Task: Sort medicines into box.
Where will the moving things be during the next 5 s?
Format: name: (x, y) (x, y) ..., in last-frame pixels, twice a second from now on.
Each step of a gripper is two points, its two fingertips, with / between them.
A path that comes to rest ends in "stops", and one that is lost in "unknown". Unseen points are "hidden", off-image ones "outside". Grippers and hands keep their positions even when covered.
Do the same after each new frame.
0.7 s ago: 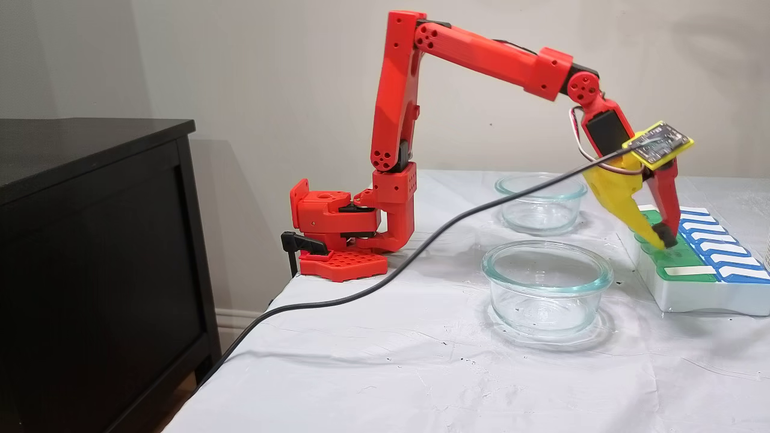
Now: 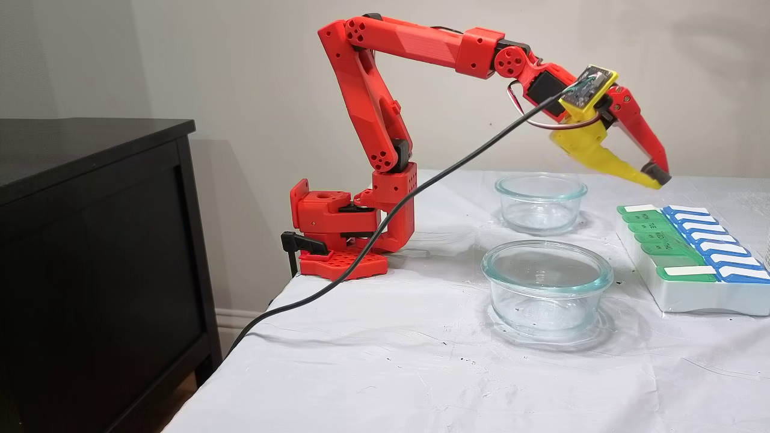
red and yellow gripper: (659, 188)/(668, 180) (676, 231)/(684, 224) (671, 253)/(679, 246) (672, 256)/(680, 250) (673, 259)/(682, 253) (665, 261)/(675, 255) (609, 236)/(618, 230) (552, 212)/(561, 206) (506, 221)/(514, 215) (470, 251)/(478, 246) (471, 257)/(476, 251)

